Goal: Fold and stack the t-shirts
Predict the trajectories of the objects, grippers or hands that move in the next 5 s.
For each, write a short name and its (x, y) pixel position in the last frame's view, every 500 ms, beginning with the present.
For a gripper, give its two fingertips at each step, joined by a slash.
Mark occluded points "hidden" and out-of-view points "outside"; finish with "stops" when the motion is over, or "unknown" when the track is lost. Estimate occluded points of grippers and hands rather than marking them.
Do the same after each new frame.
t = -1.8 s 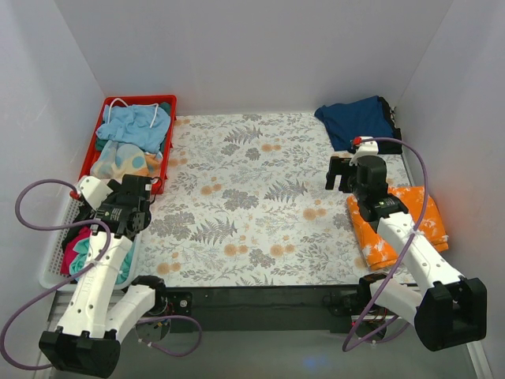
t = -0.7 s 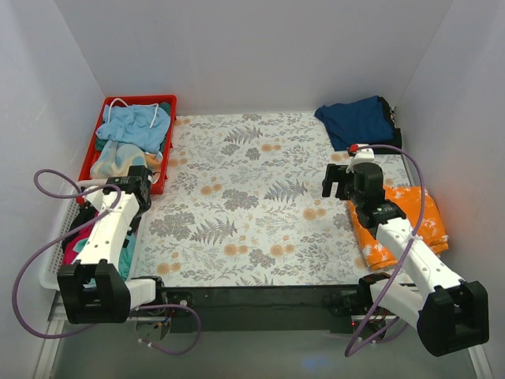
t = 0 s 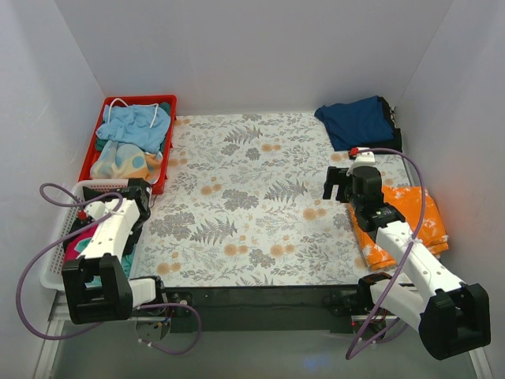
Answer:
teal t-shirt: (103, 259) (106, 254) (117, 200) (154, 163) (206, 178) (261, 206) (278, 223) (277, 232) (273, 232) (267, 227) (255, 217)
robot's left gripper: (121, 255)/(126, 243) (108, 221)/(108, 219) (91, 155)/(92, 153) (146, 107)/(147, 106) (254, 129)/(255, 129) (279, 227)/(281, 228) (257, 254)/(276, 260) (212, 226)/(231, 220) (214, 209)/(227, 204) (222, 200)/(226, 199) (216, 197)/(217, 196)
robot's right gripper: (326, 184)/(351, 184) (327, 183)/(353, 184) (327, 184)/(352, 185) (332, 164)/(358, 166) (338, 159)/(365, 163) (339, 172)/(365, 175) (325, 195)/(350, 196) (308, 211)/(332, 210) (302, 217)/(325, 215) stops

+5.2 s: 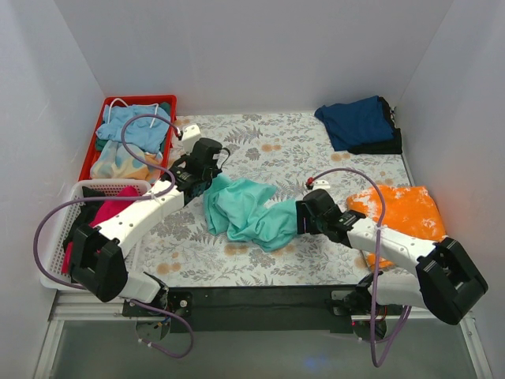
teal t-shirt: (249, 212) (249, 212) (249, 209) (249, 193) (248, 170) (247, 176) (251, 178) (256, 184) stops
robot's left gripper: (207, 165)/(209, 165) (206, 171)/(208, 171) (199, 172)/(200, 171) (176, 118)/(177, 117) (170, 94)/(172, 93) (201, 103)/(203, 102) (215, 93)/(228, 90) (194, 158)/(211, 152) (183, 217)/(199, 209) (188, 225)/(200, 219) (195, 219)/(197, 218)
robot's right gripper: (299, 225)/(316, 223) (292, 229)/(306, 227) (298, 229)/(298, 229) (328, 206)/(328, 206) (339, 200)/(339, 200) (338, 214)/(338, 214) (336, 219)/(336, 219) (333, 229)/(333, 229) (329, 228)/(329, 228) stops

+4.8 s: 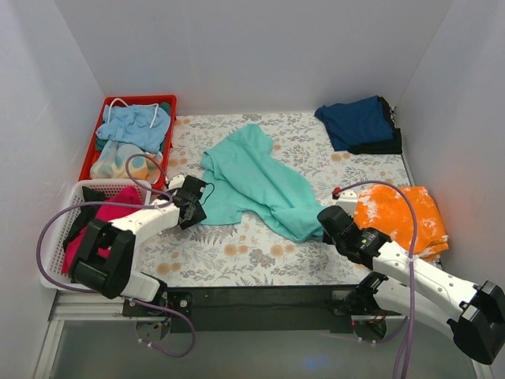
teal t-shirt: (256, 185) (256, 185) (252, 181) (244, 166) (258, 131) (266, 151) (265, 183) (262, 193) stops
robot's left gripper: (190, 223)/(199, 219) (194, 220)/(196, 219) (177, 148)/(179, 147) (153, 92)/(155, 91) (187, 28)/(189, 26) (185, 85)/(187, 85) (173, 185)/(174, 183) (170, 193)/(171, 192) stops
robot's right gripper: (329, 229)/(329, 229) (329, 228)/(329, 228) (332, 203)/(332, 203) (347, 167)/(347, 167) (365, 129)/(365, 129) (343, 158)/(343, 158) (314, 234)/(314, 234) (314, 240)/(322, 242) (314, 248)/(321, 249) (309, 244)/(316, 246) (311, 245)/(311, 245)

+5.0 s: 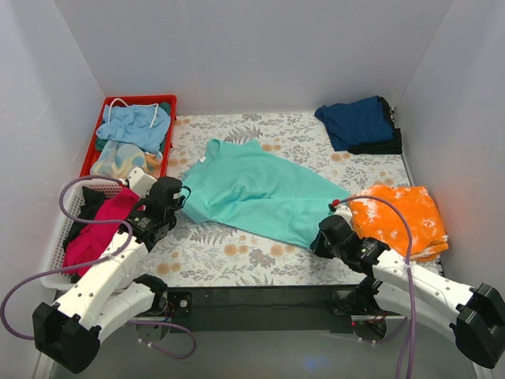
teal t-shirt: (262, 193) (258, 189) (237, 172) (230, 178) (256, 145) (266, 90) (258, 146) (251, 187) (248, 198) (248, 190) (250, 198)
robot's left gripper: (171, 194)/(173, 193) (162, 164)/(164, 163) (120, 95)/(122, 93) (83, 75)/(85, 74) (176, 37)/(178, 36) (149, 9)/(151, 8) (156, 171)/(158, 170) (155, 211)/(156, 210) (159, 209)/(160, 207) (157, 180)/(158, 179) (152, 206)/(153, 204)
robot's right gripper: (311, 246)/(311, 246) (318, 211)/(318, 211) (347, 153)/(347, 153) (365, 129)/(365, 129) (361, 82)/(361, 82) (378, 69)/(378, 69) (339, 205)/(339, 205) (336, 220)/(336, 220) (338, 222)/(338, 222) (343, 190)/(343, 190) (342, 231)/(342, 231)

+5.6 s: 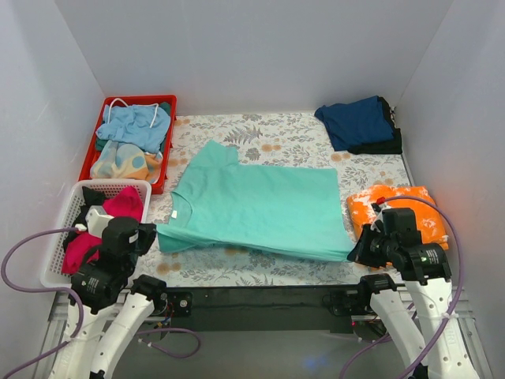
robot's left gripper: (153, 225)/(154, 224) (162, 209)/(163, 208) (174, 204)/(175, 203) (172, 201)/(173, 200) (168, 204)/(173, 199) (175, 209)/(180, 203) (179, 238)/(183, 232) (178, 240)/(182, 235) (192, 222)/(196, 218) (199, 226)/(203, 223) (204, 214)/(207, 212)
robot's right gripper: (348, 257)/(348, 257) (346, 252)/(346, 252) (339, 241)/(339, 241) (337, 227)/(337, 227) (336, 219)/(347, 224) (317, 233)/(327, 234) (314, 234)/(324, 236) (325, 248)/(332, 251) (320, 235)/(327, 237) stops

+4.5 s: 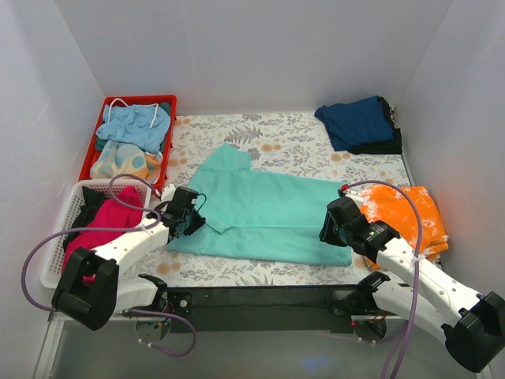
robot's left gripper: (199, 225)/(202, 222) (203, 217)/(207, 214) (215, 188)/(219, 186) (222, 142)/(228, 139) (214, 147)/(220, 145) (218, 147)/(225, 145) (218, 146)/(221, 145) (217, 146)/(218, 146) (201, 150)/(203, 150) (194, 148)/(195, 148) (192, 148)/(193, 148)
robot's right gripper: (320, 234)/(328, 236) (321, 234)/(329, 235) (322, 233)/(330, 235) (313, 204)/(322, 205) (310, 191)/(320, 192) (309, 191)/(318, 192) (310, 196)/(318, 198) (310, 196)/(318, 198) (320, 185)/(329, 187) (328, 175)/(338, 176) (329, 176)/(337, 177)

